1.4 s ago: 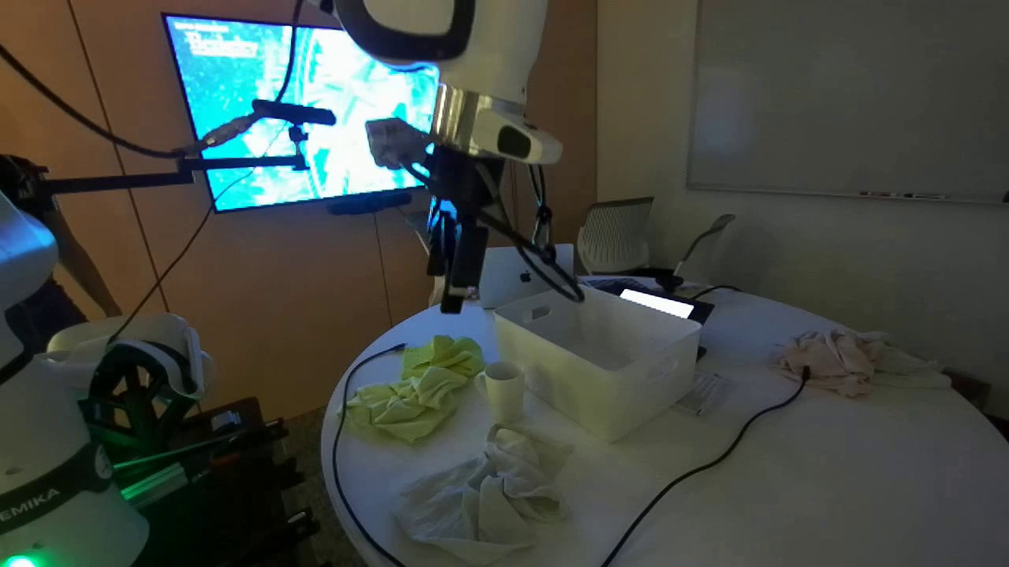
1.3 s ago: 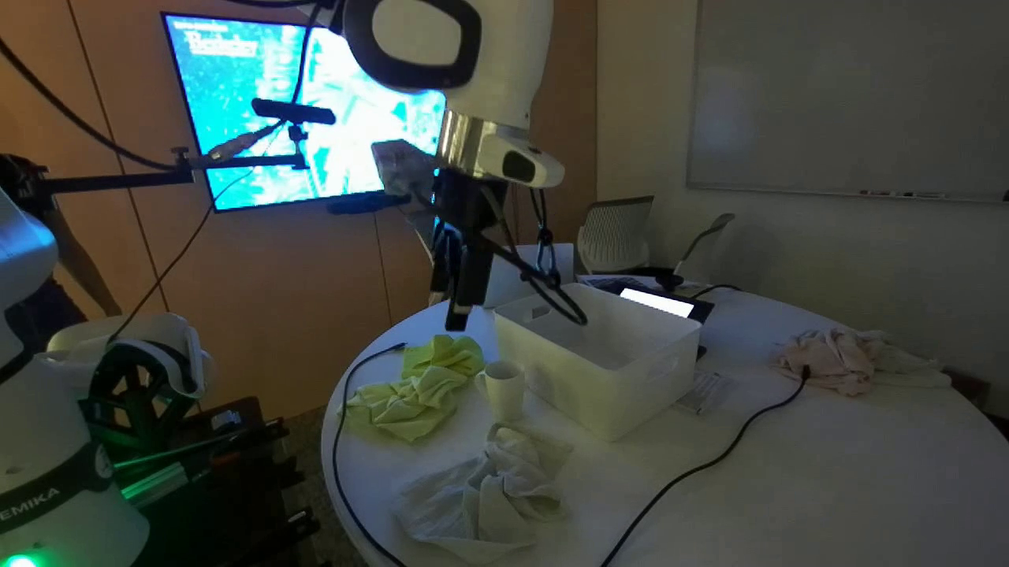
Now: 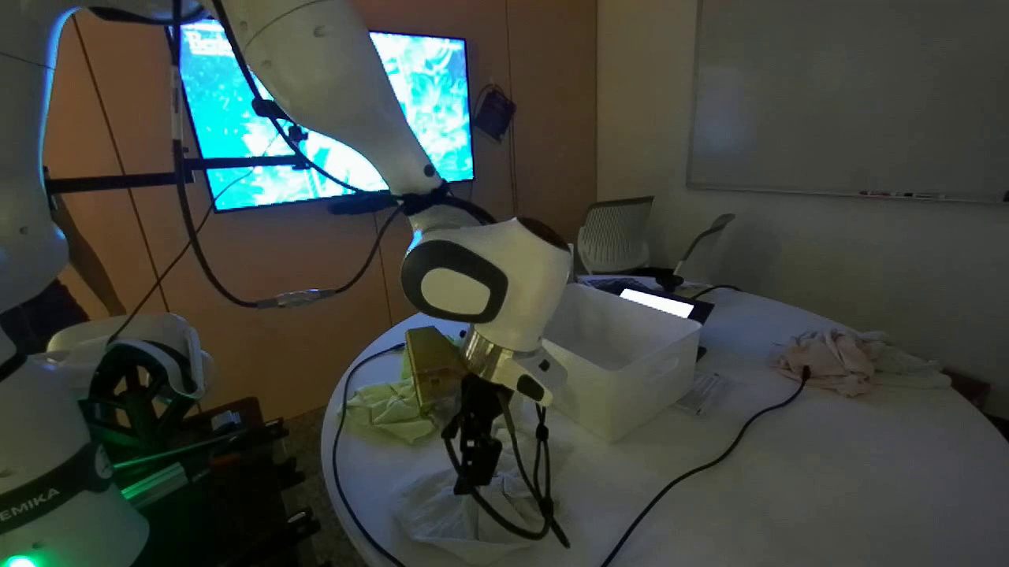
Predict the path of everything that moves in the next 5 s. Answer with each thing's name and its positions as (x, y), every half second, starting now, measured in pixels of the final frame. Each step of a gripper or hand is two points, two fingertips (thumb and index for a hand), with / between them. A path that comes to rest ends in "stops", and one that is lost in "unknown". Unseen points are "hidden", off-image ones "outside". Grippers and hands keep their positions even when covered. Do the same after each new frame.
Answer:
white cloth: (482, 496) (482, 496) (482, 496) (482, 496) (484, 496) (486, 496) (489, 496) (498, 497) (520, 488) (551, 447) (530, 396)
gripper: (463, 491)/(448, 440) (456, 527)/(448, 471) (471, 551)/(462, 493) outside/(461, 512) outside/(475, 519) outside/(489, 518) (498, 548)/(494, 528) (508, 519)/(506, 515) (529, 475)/(527, 471) (552, 402)/(549, 398) (544, 329)/(541, 326)

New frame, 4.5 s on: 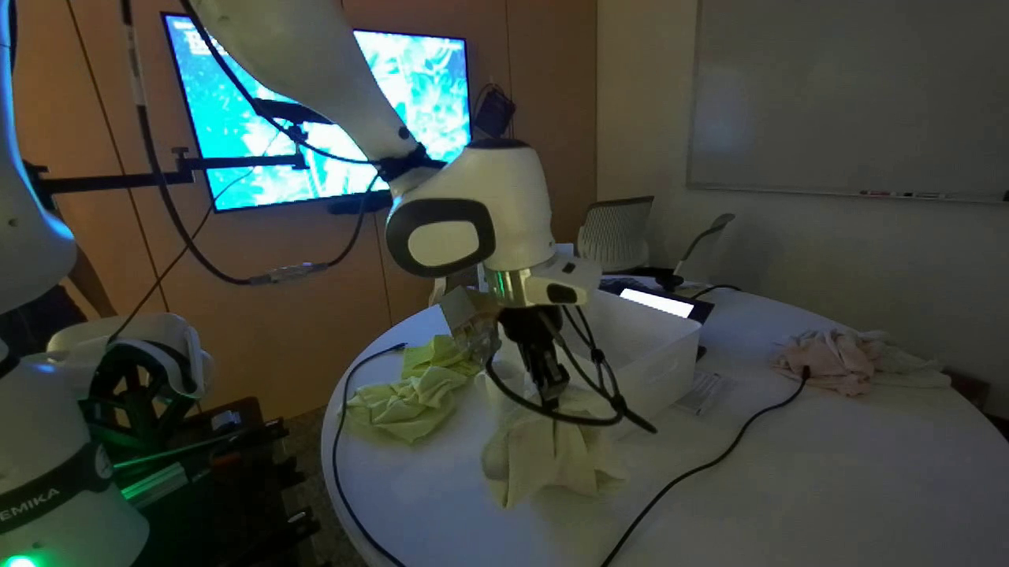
white cloth: (550, 450) (532, 399) (468, 364) (416, 339) (432, 354) (465, 460) (476, 495) stops
human hand: outside outside outside (3, 33)/(13, 44) (3, 37)/(15, 49) (3, 44)/(17, 52) (2, 100)/(16, 109) (16, 147)/(33, 158) (45, 180)/(65, 187) (59, 204)/(74, 210) (61, 219)/(74, 225)
gripper: (551, 407)/(549, 404) (546, 332)/(543, 330) (472, 304)/(469, 302) (409, 259)/(406, 257) (437, 228)/(434, 226) (459, 237)/(444, 230) (474, 244)/(440, 228) (476, 332)/(440, 307) (475, 388)/(437, 364) (481, 412)/(443, 389) (491, 437)/(453, 410)

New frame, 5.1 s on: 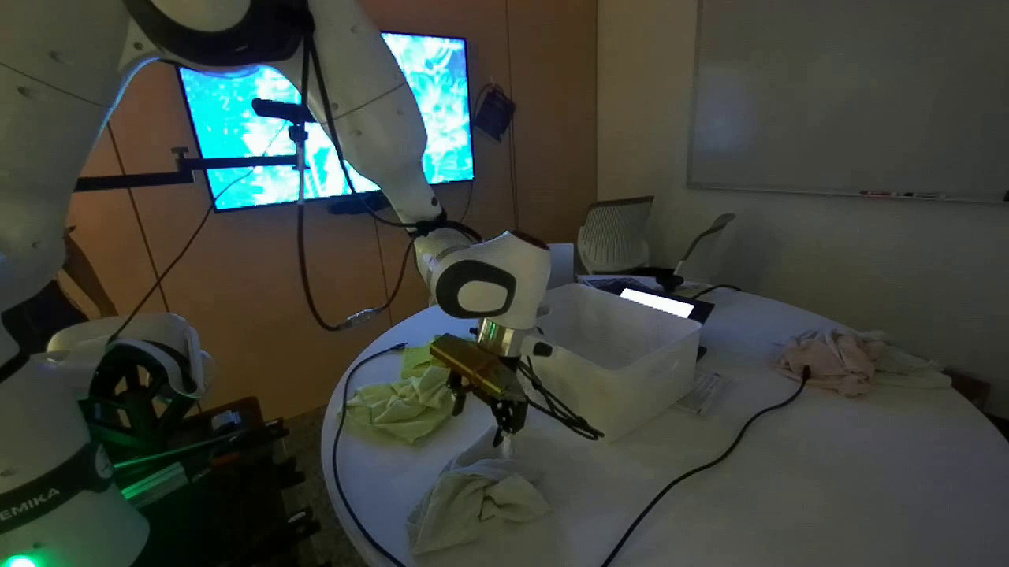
white cloth: (476, 495) (476, 495) (476, 495) (476, 495) (479, 493) (495, 482) (538, 452) (584, 393) (557, 347) (540, 304) (550, 262)
gripper: (496, 443)/(458, 416) (512, 455)/(474, 428) (520, 469)/(481, 441) (518, 471)/(494, 454) (520, 452)/(519, 451) (529, 435)/(528, 434) (564, 380)/(563, 379) (579, 295)/(578, 295) (552, 224)/(551, 223) (532, 169)/(531, 169) (541, 112)/(540, 111)

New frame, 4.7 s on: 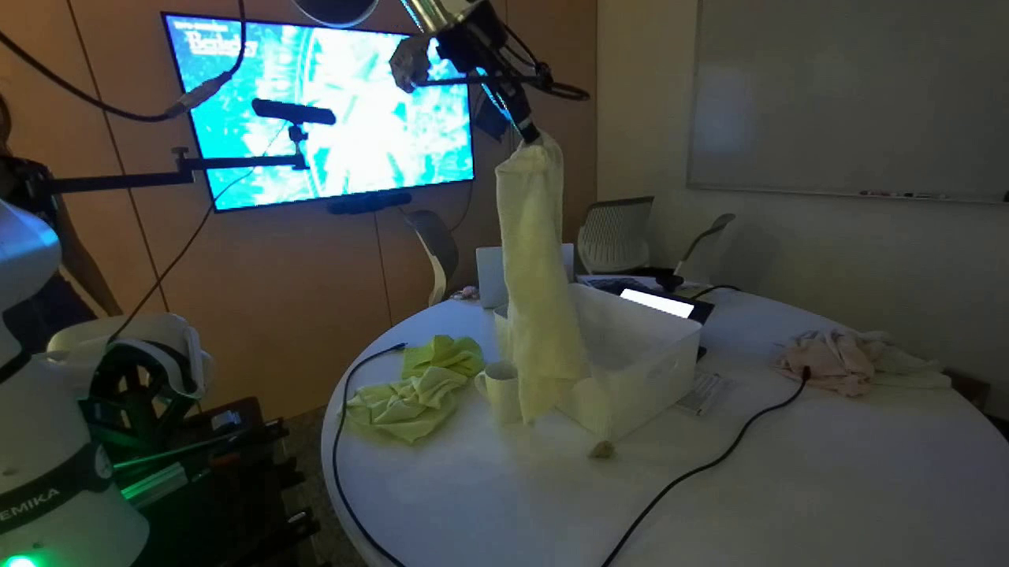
white cloth: (539, 285) (560, 242) (556, 228) (559, 226) (548, 233) (530, 268) (515, 308) (525, 272) (545, 225) (571, 224) (591, 307)
human hand: outside outside outside (107, 8)/(129, 14) (136, 49)/(161, 57) (105, 93)/(127, 95) (139, 63)/(160, 61) (154, 46)/(177, 45) (160, 44)/(185, 44) (156, 54)/(182, 55) (148, 72)/(170, 76)
gripper: (534, 141)/(533, 140) (545, 98)/(545, 98) (551, 88)/(551, 88) (551, 87)/(551, 86) (543, 93)/(543, 93) (526, 155)/(526, 155) (507, 212)/(507, 212) (526, 169)/(525, 168) (549, 119)/(549, 119) (551, 104)/(551, 104) (609, 164)/(606, 160)

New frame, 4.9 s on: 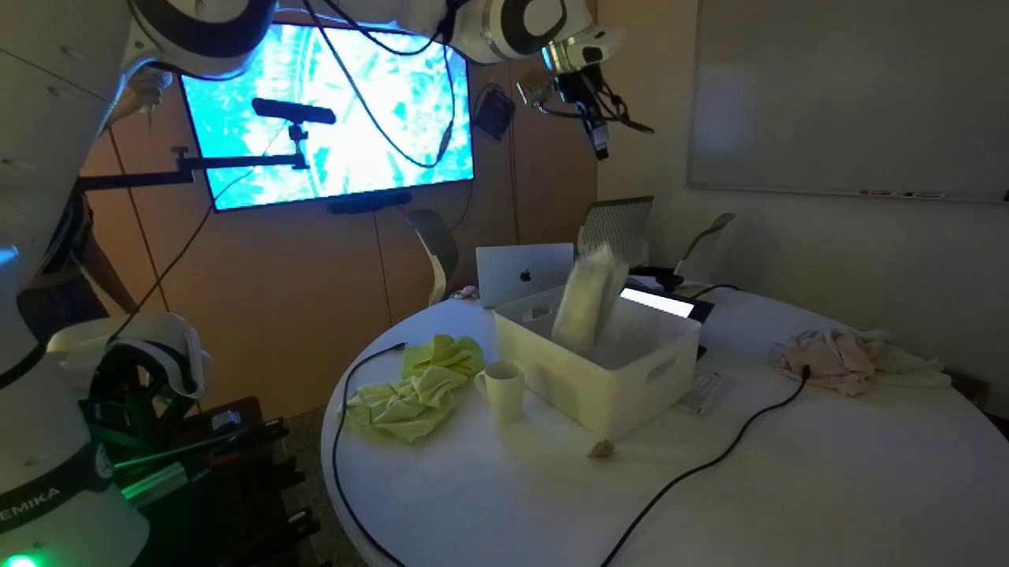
white cloth: (591, 299) (587, 356) (587, 356) (587, 356) (587, 356) (587, 356) (587, 356) (587, 356) hidden hidden hidden
human hand: (148, 72)/(170, 76) outside outside outside outside outside outside (66, 233)/(80, 238) (74, 244)/(91, 250) (73, 260)/(91, 262) (75, 265)/(96, 266)
gripper: (604, 157)/(602, 154) (633, 180)/(622, 169) (652, 209)/(629, 193) (602, 265)/(579, 242) (541, 346)/(521, 312) (534, 409)/(513, 373) (543, 442)/(519, 405) (562, 445)/(536, 410) (591, 439)/(561, 406) (608, 449)/(576, 417) (617, 465)/(583, 433)

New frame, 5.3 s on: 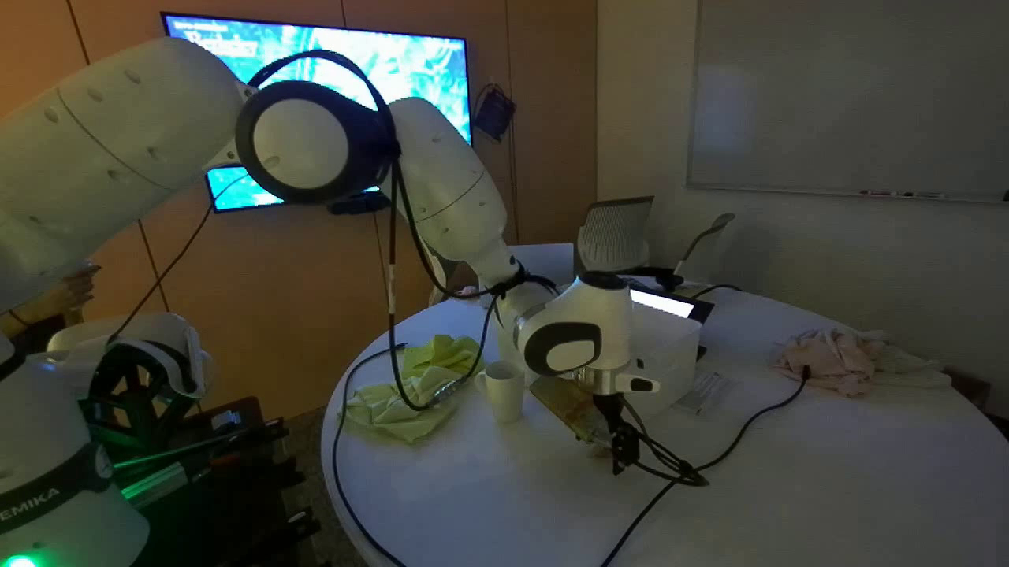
small brown lump: (601, 450) (601, 450) (601, 450) (601, 450) (601, 450) (602, 450) (604, 450) (591, 444) (579, 437) (553, 418) (520, 391)
human hand: (77, 268)/(99, 268) (80, 271)/(104, 269) (78, 271)/(102, 269) (76, 271)/(99, 268) (70, 274)/(91, 272) outside outside outside outside outside (74, 192)/(91, 195)
gripper: (618, 471)/(583, 440) (619, 471)/(583, 443) (622, 468)/(587, 442) (623, 464)/(598, 446) (621, 460)/(602, 447) (622, 460)/(601, 448) (619, 460)/(603, 451) (615, 467)/(610, 464) (611, 477)/(605, 474) (567, 428)/(562, 426) (517, 391)/(513, 390)

